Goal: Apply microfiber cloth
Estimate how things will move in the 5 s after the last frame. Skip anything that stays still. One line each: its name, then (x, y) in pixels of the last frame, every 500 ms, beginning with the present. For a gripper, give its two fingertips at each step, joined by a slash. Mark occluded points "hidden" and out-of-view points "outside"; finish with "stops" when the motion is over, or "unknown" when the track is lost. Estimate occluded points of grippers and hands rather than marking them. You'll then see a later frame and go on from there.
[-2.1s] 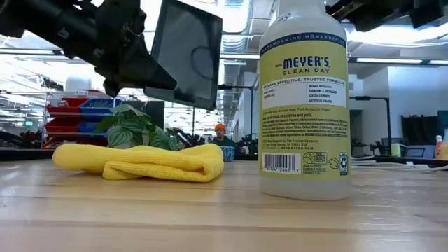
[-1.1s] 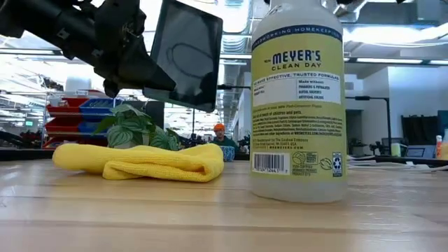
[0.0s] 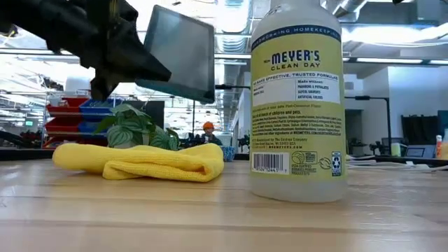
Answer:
black tablet with teal case: (178, 54) (176, 46) (174, 38) (174, 36) (174, 37) (174, 38) (174, 50) (174, 66) (173, 79) (173, 82) (172, 84)
spray bottle with yellow-green label: (297, 69) (291, 70) (285, 71) (277, 74) (278, 74) (276, 76) (292, 82) (313, 88) (331, 92) (337, 90) (345, 97)
left gripper: (170, 76)/(162, 79) (167, 64)/(159, 68) (164, 52)/(157, 57) (164, 50)/(156, 55) (164, 50)/(156, 55) (163, 52)/(156, 56) (159, 70)/(152, 75) (154, 93)/(149, 98) (149, 110)/(144, 117) (143, 109)/(139, 115) (141, 109)/(136, 115)
right gripper: outside outside (242, 0)/(238, 2) (242, 0)/(237, 3) (247, 0)/(239, 15) (288, 22)/(283, 19) (300, 30)/(299, 23) (303, 32)/(305, 27) (309, 36)/(312, 33) (326, 46)/(318, 50) (344, 34)/(334, 36)

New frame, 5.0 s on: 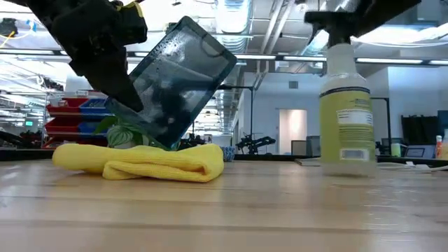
black tablet with teal case: (172, 84) (155, 93) (131, 103) (105, 105) (98, 102) (104, 102) (124, 111) (153, 112) (182, 98) (177, 96) (170, 103)
spray bottle with yellow-green label: (345, 97) (352, 90) stops
yellow microfiber cloth: (140, 162) (137, 162) (126, 161) (91, 159) (84, 159) (85, 159) (82, 159) (87, 160) (127, 161) (146, 161) (146, 161)
left gripper: (141, 109)/(136, 115) (122, 119)/(118, 121) (96, 126)/(94, 126) (66, 123)/(67, 125) (63, 123)/(66, 124) (64, 117)/(68, 118) (61, 107)/(67, 107) (45, 135)/(54, 130) (76, 149)/(85, 144) (91, 129)/(97, 126) (89, 113)/(93, 111)
right gripper: (344, 34)/(334, 36) outside outside (168, 45)/(165, 40) (166, 75)/(161, 68) (153, 90)/(152, 83) (172, 110)/(174, 104) (199, 113)/(202, 108) (222, 96)/(226, 92) (219, 98)/(223, 93) (212, 106)/(216, 102)

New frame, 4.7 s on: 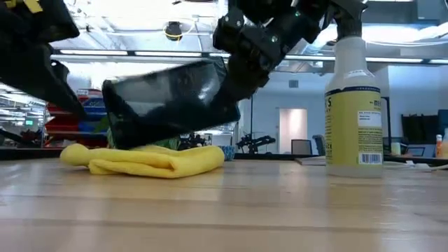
black tablet with teal case: (170, 103) (169, 103) (169, 103) (168, 104) (166, 103) (165, 102) (165, 102) (164, 102) (153, 102) (125, 92) (119, 79)
left gripper: (81, 116)/(86, 114) (94, 111)/(97, 109) (107, 105)/(108, 103) (120, 100)/(118, 98) (124, 100)/(121, 99) (126, 101)/(122, 101) (126, 102)/(122, 102) (126, 104)/(122, 104) (119, 102)/(114, 103) (97, 87)/(90, 89) (93, 73)/(86, 76)
right gripper: (212, 106)/(216, 102) (212, 106)/(217, 102) (213, 107)/(217, 102) (213, 107)/(217, 103) (212, 105)/(216, 101) (211, 104)/(215, 100) (211, 104)/(215, 100) (209, 103)/(214, 99) (205, 96)/(210, 91) (185, 103)/(180, 96) (155, 140)/(148, 135)

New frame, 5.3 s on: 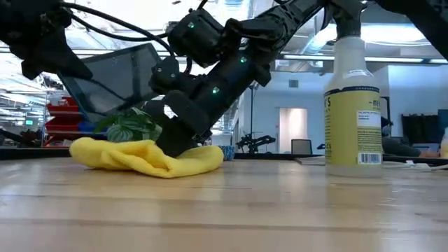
black tablet with teal case: (118, 84) (115, 97) (131, 80) (137, 73) (135, 73) (134, 81) (135, 87) (134, 89) (141, 72) (150, 61) (151, 63)
yellow microfiber cloth: (148, 157) (174, 82) (144, 79) (155, 72) (195, 61) (196, 74) (206, 72) (213, 56) (157, 68) (174, 66) (170, 65)
left gripper: (92, 76)/(84, 80) (91, 92)/(83, 94) (105, 73)/(97, 76) (110, 65)/(102, 69) (109, 65)/(102, 69) (107, 71)/(99, 75) (108, 75)/(100, 79) (107, 78)/(99, 81) (115, 61)/(107, 65) (122, 52)/(114, 57) (122, 52)/(114, 56)
right gripper: (164, 157)/(158, 153) (166, 60)/(162, 56) (136, 61)/(133, 55) (141, 63)/(141, 58) (169, 67)/(173, 62) (171, 77)/(176, 72) (182, 79)/(186, 74) (195, 52)/(197, 48) (151, 60)/(149, 55) (163, 67)/(165, 62) (158, 61)/(158, 55)

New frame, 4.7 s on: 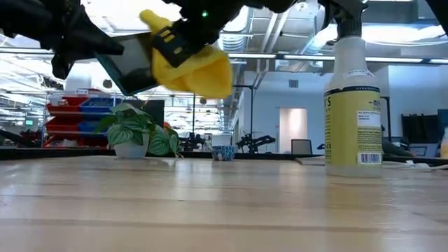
yellow microfiber cloth: (189, 60) (157, 69) (137, 84) (125, 80) (184, 48) (160, 58) (183, 54) (189, 49) (204, 78) (213, 54) (202, 45)
right gripper: (174, 67)/(177, 61) (148, 57)/(146, 51) (119, 64)/(118, 58) (115, 65)/(114, 59) (166, 52)/(169, 47) (143, 52)/(143, 46) (162, 52)/(164, 47) (168, 45)/(171, 41) (189, 76)/(193, 72) (189, 48)/(194, 44) (183, 33)/(185, 28)

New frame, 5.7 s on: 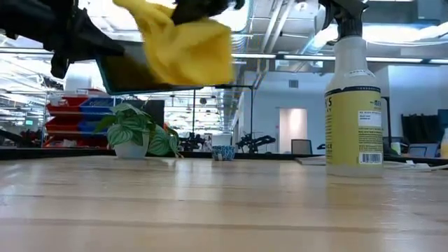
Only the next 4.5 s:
black tablet with teal case: (150, 66) (154, 57) (154, 56) (154, 58) (154, 60) (153, 56) (152, 42) (150, 37) (148, 33) (146, 31)
yellow microfiber cloth: (182, 43) (140, 66) (144, 67) (168, 51) (173, 56) (204, 87) (200, 136) (181, 148) (157, 151) (139, 153)
left gripper: (124, 52)/(116, 56) (128, 43)/(120, 48) (129, 43)/(121, 48) (129, 44)/(122, 48) (129, 45)/(121, 50) (128, 40)/(120, 44) (126, 24)/(118, 28) (124, 18)/(116, 23) (121, 14)/(114, 20) (120, 12)/(112, 17)
right gripper: (174, 23)/(172, 17) (126, 49)/(125, 43) (122, 47)/(122, 41) (147, 44)/(149, 38) (154, 54)/(157, 49) (183, 94)/(187, 90) (184, 134)/(188, 129) (196, 118)/(197, 111) (211, 87)/(209, 79) (223, 63)/(219, 53)

